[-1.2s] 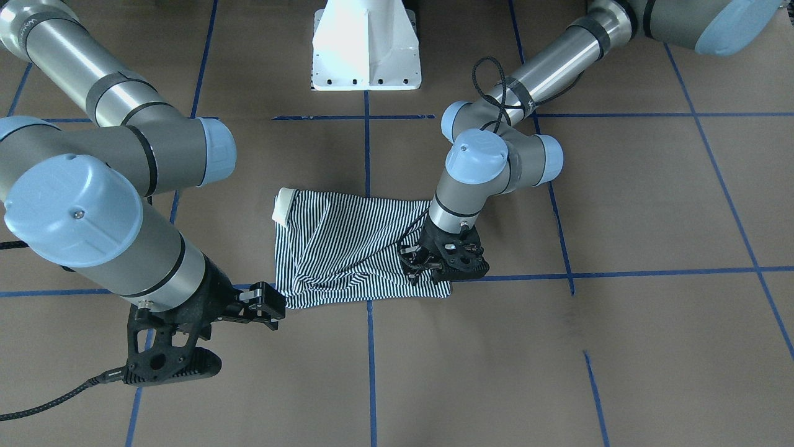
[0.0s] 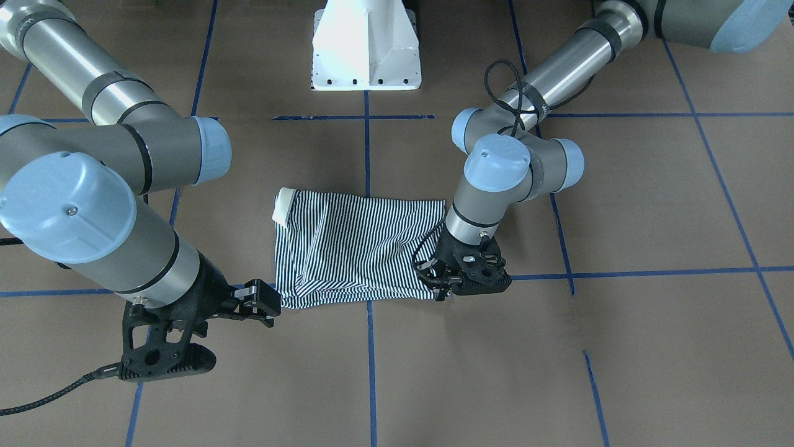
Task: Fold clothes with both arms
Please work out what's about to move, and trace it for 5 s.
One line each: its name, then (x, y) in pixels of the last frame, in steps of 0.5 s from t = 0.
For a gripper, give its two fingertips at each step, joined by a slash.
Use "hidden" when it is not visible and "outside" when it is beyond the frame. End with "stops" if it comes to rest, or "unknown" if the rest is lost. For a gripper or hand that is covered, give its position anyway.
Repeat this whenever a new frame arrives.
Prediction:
robot's left gripper: (437, 299)/(436, 299) (451, 310)/(450, 310) (481, 318)/(453, 320) (583, 311)/(531, 310) (718, 240)/(656, 235) outside outside outside outside outside outside
robot's right gripper: (270, 321)/(209, 331) (269, 317)/(208, 327) (256, 321)/(195, 330) (170, 321)/(106, 329) outside outside outside outside outside outside outside

